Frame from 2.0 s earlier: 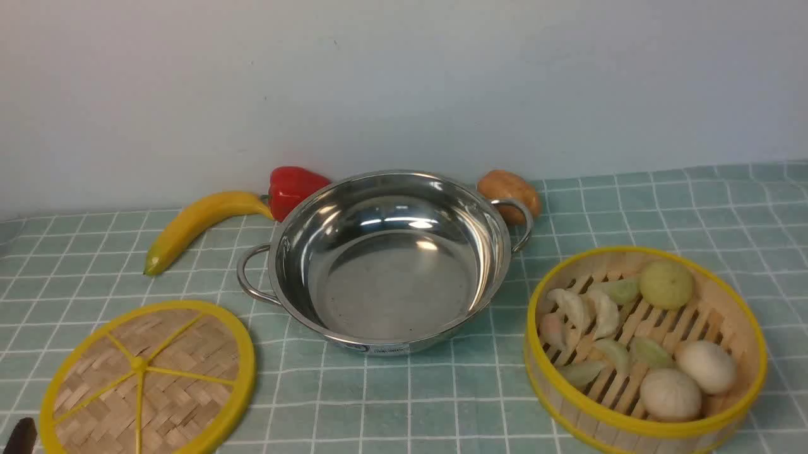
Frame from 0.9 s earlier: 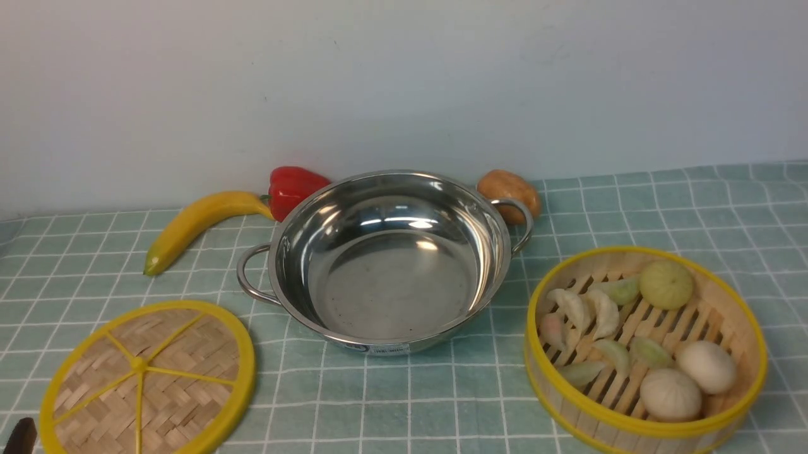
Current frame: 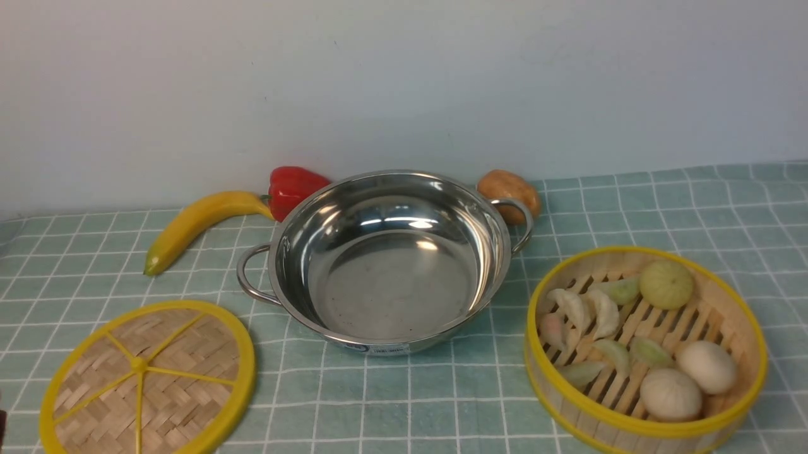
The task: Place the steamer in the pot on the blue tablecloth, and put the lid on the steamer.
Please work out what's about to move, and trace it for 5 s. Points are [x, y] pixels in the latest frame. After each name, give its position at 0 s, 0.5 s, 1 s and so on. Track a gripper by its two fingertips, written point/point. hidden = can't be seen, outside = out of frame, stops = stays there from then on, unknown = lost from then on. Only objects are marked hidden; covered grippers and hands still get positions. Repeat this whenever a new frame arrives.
yellow-rimmed bamboo steamer basket with dumplings and buns: [645, 349] [645, 349] [645, 349] [645, 349] [645, 349] [645, 349] [673, 366] [694, 335] [494, 178] [388, 218] [392, 252]
robot's left gripper: outside outside outside [23, 346]/[61, 346] [27, 341]/[65, 341] [28, 341]/[65, 341] [28, 341]/[65, 341] [28, 341]/[65, 341] [41, 342]/[78, 341] stops
robot's right gripper: outside outside outside [782, 308]/outside [746, 298]/[773, 297] [736, 327]/[757, 326] [776, 339]/[786, 338] outside [594, 140]/[602, 139] [472, 182]/[479, 181] [471, 221]/[478, 220]

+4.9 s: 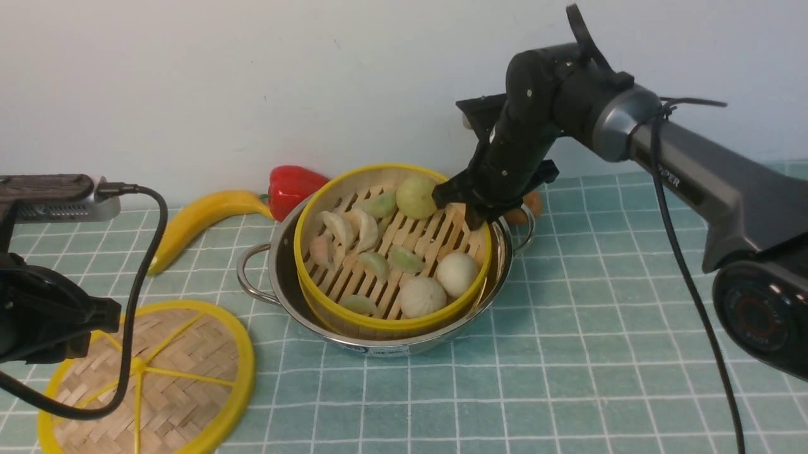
woven bamboo lid with yellow rim and spokes: [148, 382] [148, 382] [148, 382] [148, 382] [148, 382] [91, 319] [260, 198] [357, 218] [386, 244] stops
robot's left gripper: [42, 343]/[78, 342] [43, 340]/[79, 339] [85, 320]/[117, 319] [116, 339]/[144, 340] [135, 365]/[160, 366] [86, 316]/[102, 317] [238, 128]/[252, 130] [374, 205]/[385, 210] [380, 206]/[391, 210] [382, 213]/[392, 218] [367, 184]/[414, 202]
robot's right gripper: [471, 222]/[478, 221] [459, 220]/[477, 216] [460, 63]/[497, 59] outside outside stops

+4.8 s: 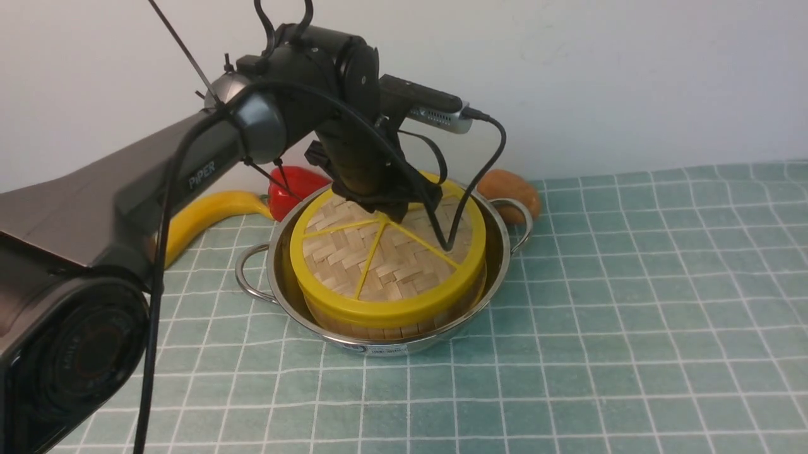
robot's left gripper: [378, 205]/[402, 215] outside outside outside outside outside outside outside/[1, 440] stops

